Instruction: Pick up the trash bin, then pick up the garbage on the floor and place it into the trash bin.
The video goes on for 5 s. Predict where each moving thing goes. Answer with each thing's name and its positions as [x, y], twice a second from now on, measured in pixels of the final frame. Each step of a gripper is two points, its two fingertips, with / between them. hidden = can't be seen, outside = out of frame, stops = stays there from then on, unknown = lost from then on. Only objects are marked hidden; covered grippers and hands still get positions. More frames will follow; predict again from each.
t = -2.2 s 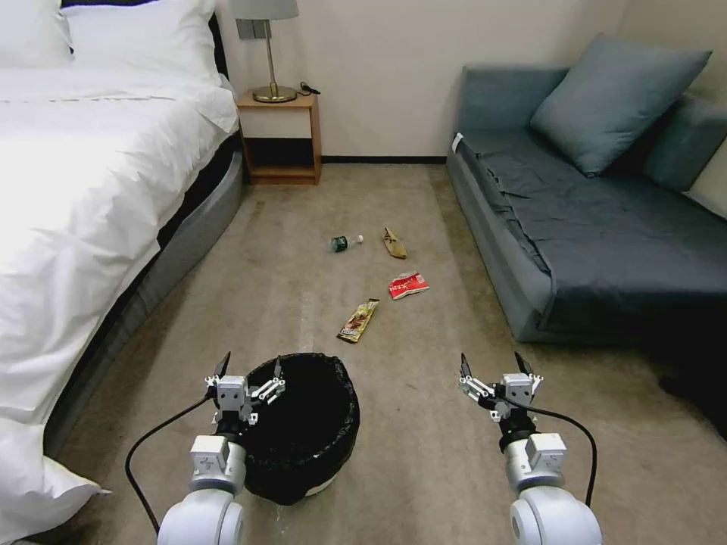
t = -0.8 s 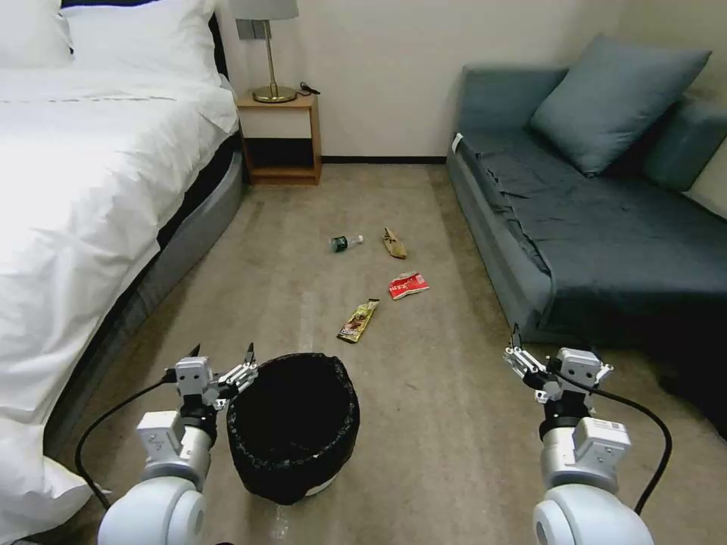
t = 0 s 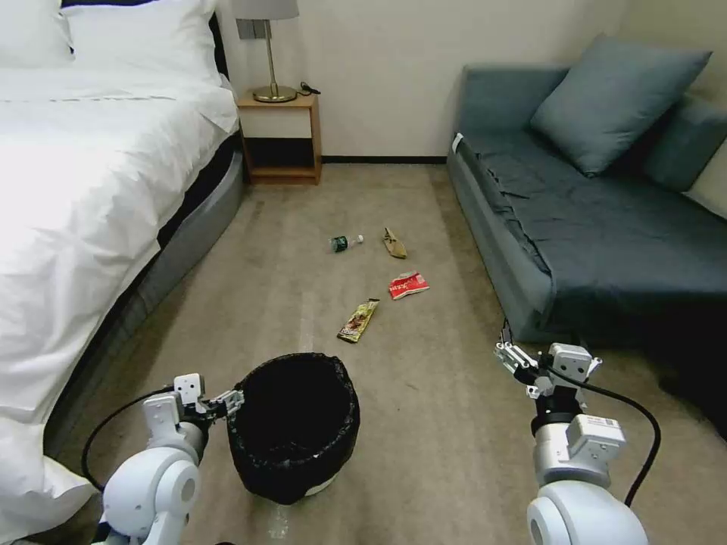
black-lined trash bin: [293, 427] [293, 427] [295, 427] [297, 427] [297, 421] [276, 391] [259, 374] [253, 372] [247, 371] stops
yellow snack wrapper: [358, 321] [358, 321] [358, 321] [358, 321] [358, 321] [358, 321] [358, 321] [358, 321] [358, 330] [358, 367] [357, 409]
red and white wrapper: [408, 285] [408, 285] [408, 285] [408, 285] [408, 285] [408, 285] [408, 285] [408, 285] [409, 293] [413, 322] [419, 354]
crumpled brown paper bag: [394, 243] [394, 243] [394, 243] [394, 243] [394, 243] [394, 243] [394, 243] [394, 243] [394, 249] [397, 271] [401, 295]
robot's left gripper: [191, 398]/[241, 388] [217, 398]/[263, 389] [220, 414]/[264, 403] [238, 410]/[260, 405] [251, 410]/[253, 410] [215, 375]/[217, 375] [195, 365]/[196, 365] [190, 361]/[192, 361] [183, 360]/[185, 360] stops
robot's right gripper: [574, 333]/[508, 323] [581, 331]/[514, 320] [582, 331]/[515, 320] [584, 331]/[516, 320] [586, 331]/[518, 319] [586, 332]/[520, 317] [558, 324]/[497, 314] [562, 316]/[499, 307] [555, 318]/[493, 310] [547, 320]/[486, 313] [549, 319]/[487, 312]

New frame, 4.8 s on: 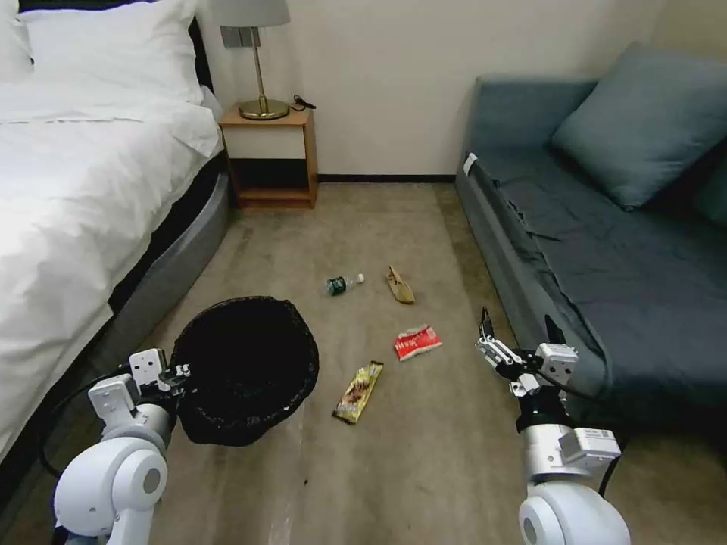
black-lined trash bin: [245, 370] [244, 371] [240, 377] [239, 376] [235, 373] [232, 375] [231, 377] [230, 380] stops
yellow snack wrapper: [358, 393] [357, 434] [357, 434] [357, 443] [357, 451] stops
red and white wrapper: [417, 342] [421, 374] [421, 374] [422, 381] [423, 387] stops
crumpled brown paper bag: [400, 286] [402, 309] [402, 309] [402, 314] stops
robot's left gripper: [184, 360]/[185, 360] [182, 363]/[183, 362] [178, 368]/[180, 367] [179, 365]/[180, 365] [176, 363]/[178, 362] [173, 366]/[175, 365] [175, 368]/[176, 368] [172, 369]/[174, 369] [168, 370]/[169, 370] stops
robot's right gripper: [546, 320]/[486, 313] [547, 318]/[485, 313] [531, 319]/[471, 317] [522, 324]/[465, 321] [439, 424]/[398, 409] [396, 461]/[357, 450] [390, 448]/[353, 438] [384, 443]/[348, 434] [383, 445]/[347, 437] [374, 445]/[348, 440] [365, 444]/[357, 442]

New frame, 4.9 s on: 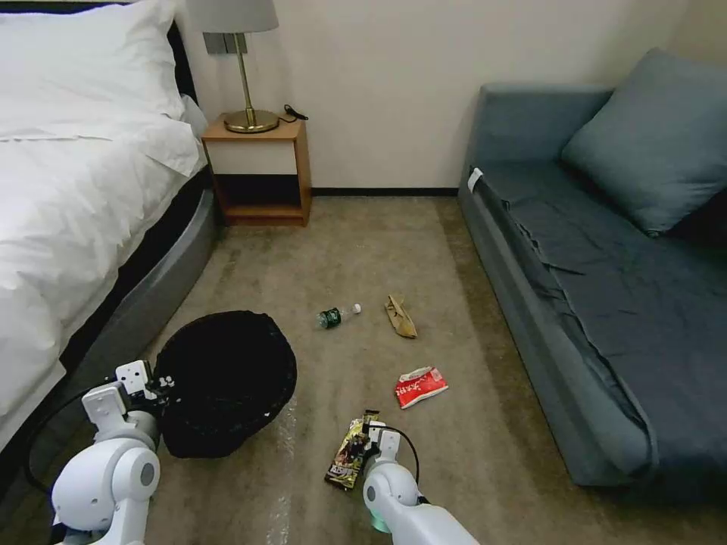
black-lined trash bin: [226, 384] [227, 384] [231, 383] [248, 389] [256, 388] [256, 385] [250, 382] [241, 379] stops
yellow snack wrapper: [352, 451] [349, 452] [362, 398] [296, 351] [261, 374] [251, 395] [245, 399] [238, 395] stops
red and white wrapper: [423, 387] [423, 387] [423, 387] [423, 387] [423, 387] [423, 387] [423, 388] [423, 390] [425, 408] [428, 429] [428, 434]
crumpled brown paper bag: [403, 318] [403, 318] [403, 318] [403, 318] [403, 318] hidden hidden [403, 320] [404, 332] [405, 346] [406, 349]
robot's left gripper: [165, 374]/[166, 373] [166, 375]/[167, 375] [167, 373]/[169, 372] [181, 377]/[183, 377] [197, 378]/[199, 377] [199, 377]/[200, 377] [197, 374]/[199, 373] [181, 370]/[183, 369] stops
robot's right gripper: [367, 444]/[356, 442] [361, 445]/[361, 445] [374, 413]/[374, 413] [354, 318]/[354, 318] [272, 363]/[268, 363] [287, 364]/[256, 368] [421, 270]/[368, 276] [516, 318]/[453, 318] [508, 320]/[447, 320] [507, 319]/[446, 320] [492, 321]/[436, 324]

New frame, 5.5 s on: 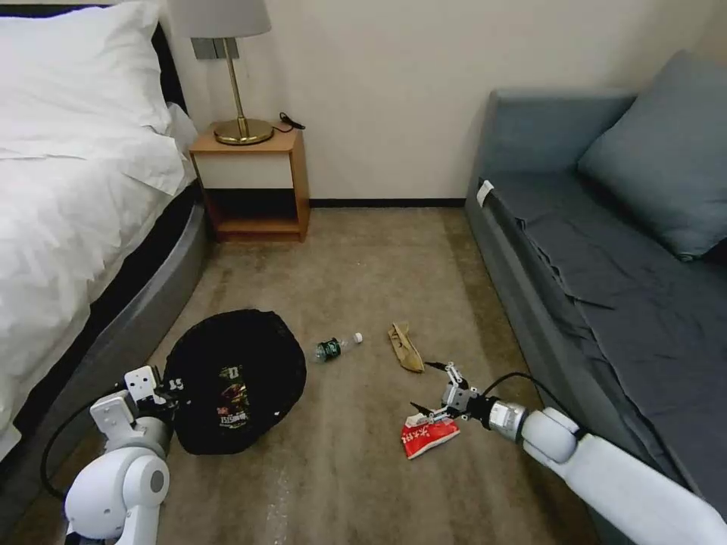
black-lined trash bin: [235, 380] [232, 385] [232, 384] [234, 384] [240, 386] [247, 388] [252, 384] [250, 384] [239, 382] stops
yellow snack wrapper: [233, 397] [229, 401] [229, 400] [231, 400] [236, 401] [242, 403] [249, 401] [246, 401] [235, 399] stops
red and white wrapper: [428, 434] [428, 434] [426, 432] [422, 420] [384, 361] [337, 291] [247, 365] [262, 399] [251, 398] stops
robot's left gripper: [176, 370]/[178, 370] [176, 374]/[178, 374] [173, 382]/[175, 381] [172, 379]/[174, 379] [177, 380]/[178, 379] [187, 381]/[188, 381] [195, 378]/[197, 377] [195, 377]/[196, 377] [176, 378]/[178, 377] stops
robot's right gripper: [472, 317]/[425, 338] [436, 353]/[417, 391] [429, 392]/[427, 419] [433, 407]/[433, 414] [433, 409]/[433, 410] [365, 296]/[365, 297] [265, 373]/[265, 374] [283, 357]/[269, 374] [445, 236]/[394, 255] [532, 314]/[463, 311] [498, 336]/[432, 335]

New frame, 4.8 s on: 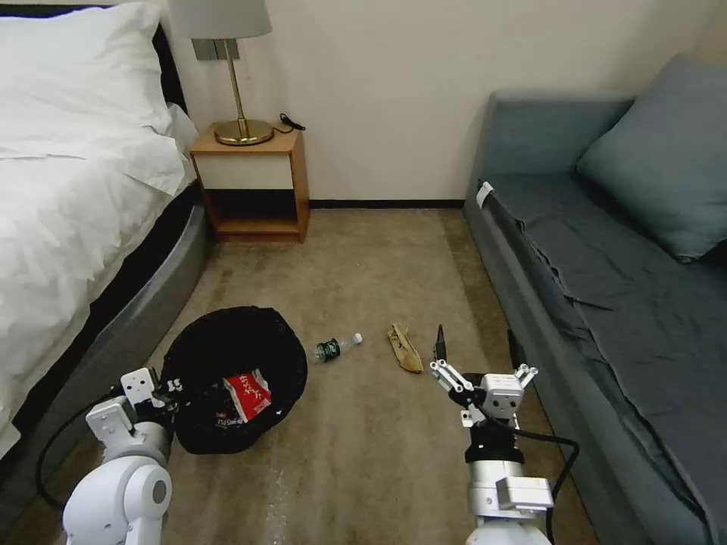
crumpled brown paper bag: [406, 349] [408, 369] [411, 389] [414, 409] [417, 428] [420, 447] [420, 447] [420, 447] [425, 446] [437, 442] [403, 385]
robot's right gripper: [513, 333]/[445, 330] [494, 336]/[430, 335] [492, 334]/[429, 334] [487, 337]/[425, 338] [476, 341]/[419, 342] [439, 390]/[396, 397] [442, 411]/[404, 419] [447, 429]/[410, 440] [440, 425]/[415, 433] [437, 425]/[432, 427] [416, 380]/[416, 380]

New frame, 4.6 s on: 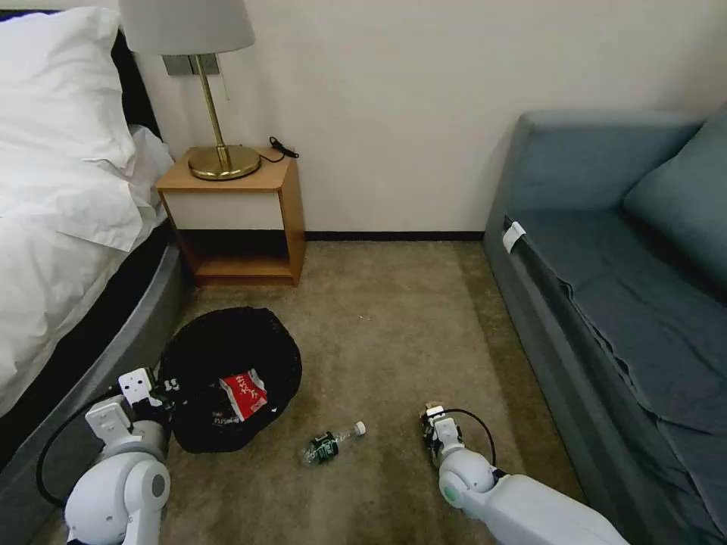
black-lined trash bin: [229, 379] [234, 378] [241, 381] [243, 381] [245, 381] [246, 381] [247, 381] [245, 381] [242, 380] stops
yellow snack wrapper: [226, 395] [231, 394] [236, 397] [239, 397] [241, 397] [242, 397] [242, 397] hidden [237, 397] stops
red and white wrapper: [243, 395] [248, 393] [253, 397] [255, 398] [257, 399] [257, 399] [258, 399] [256, 398] [253, 397] stops
crumpled brown paper bag: [438, 441] [394, 371] [260, 350] [252, 358] [243, 366] [255, 361] [259, 371] [251, 388] [248, 388] stops
robot's left gripper: [170, 375]/[172, 374] [174, 374]/[175, 373] [182, 377]/[183, 376] [186, 376]/[187, 376] [187, 376]/[188, 375] [187, 377]/[189, 377] [188, 376]/[190, 375] [185, 374]/[187, 374] [182, 375]/[184, 375] [182, 378]/[183, 377] [179, 380]/[181, 380]
robot's right gripper: [436, 425]/[435, 425] [398, 362]/[398, 362] [249, 330]/[248, 330] [244, 356]/[233, 362] [267, 339]/[233, 358] [279, 334]/[239, 367] [278, 309]/[244, 346] [314, 268]/[278, 302] [370, 299]/[347, 336] [356, 370]/[358, 414] [334, 402]/[340, 446]

